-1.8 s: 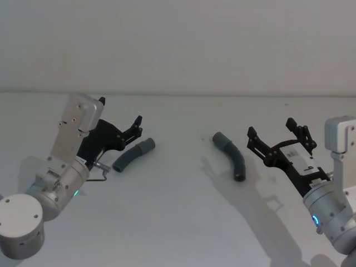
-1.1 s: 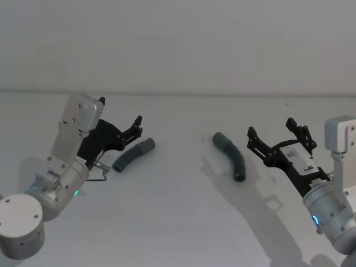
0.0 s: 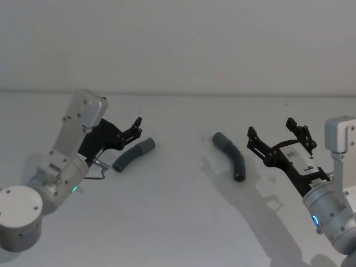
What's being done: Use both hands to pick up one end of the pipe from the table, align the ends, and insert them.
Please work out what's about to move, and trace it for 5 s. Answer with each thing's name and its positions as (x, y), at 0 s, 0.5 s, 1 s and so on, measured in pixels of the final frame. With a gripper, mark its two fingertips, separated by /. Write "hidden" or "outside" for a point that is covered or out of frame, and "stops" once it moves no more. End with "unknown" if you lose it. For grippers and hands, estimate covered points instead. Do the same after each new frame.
robot's left gripper: (105, 98)/(139, 119) (108, 109)/(138, 132) (116, 123)/(142, 145) (122, 127)/(145, 149) (126, 129)/(149, 151) (129, 131)/(151, 153) (125, 133)/(147, 154) (125, 135)/(144, 153) (129, 140)/(138, 149) stops

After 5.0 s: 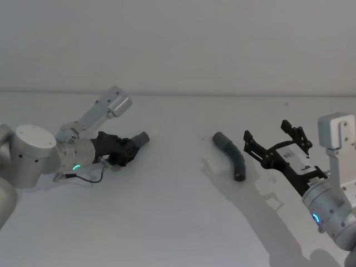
robot's right gripper: (247, 134)/(283, 123) (238, 144)/(271, 131) (232, 143)/(263, 131) (229, 147)/(259, 134) (223, 151)/(253, 138) (218, 155)/(247, 142) (217, 157)/(245, 145) (215, 159)/(244, 149) (218, 159)/(239, 151) (224, 157)/(233, 154) (225, 157)/(232, 154)

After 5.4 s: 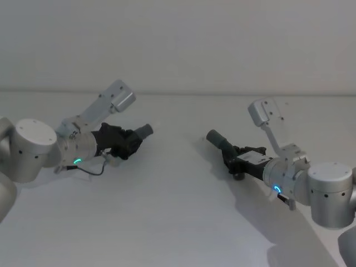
gray hose with white connector: (134, 139) (142, 112) (145, 112) (148, 112) (149, 114) (149, 117) (149, 121) (149, 122) (151, 123) stops
gray corrugated hose: (228, 152) (228, 136) (225, 136) (221, 136) (219, 138) (217, 140) (216, 142) (216, 140) (216, 138) (215, 136) (213, 135)
robot's left gripper: (133, 132)/(140, 140) (142, 105)/(148, 115) (147, 92)/(151, 103) (151, 99)/(153, 112) (149, 108)/(149, 120) (148, 111)/(148, 123) (149, 114)/(148, 126) (149, 115)/(149, 127) (151, 116)/(150, 128) stops
robot's right gripper: (224, 152)/(232, 149) (225, 137)/(233, 132) (224, 134)/(231, 127) (221, 139)/(226, 130) (219, 145)/(223, 135) (216, 149)/(221, 139) (215, 148)/(219, 138) (214, 145)/(218, 135) (214, 142)/(219, 132) (213, 140)/(217, 131) (211, 139)/(216, 130)

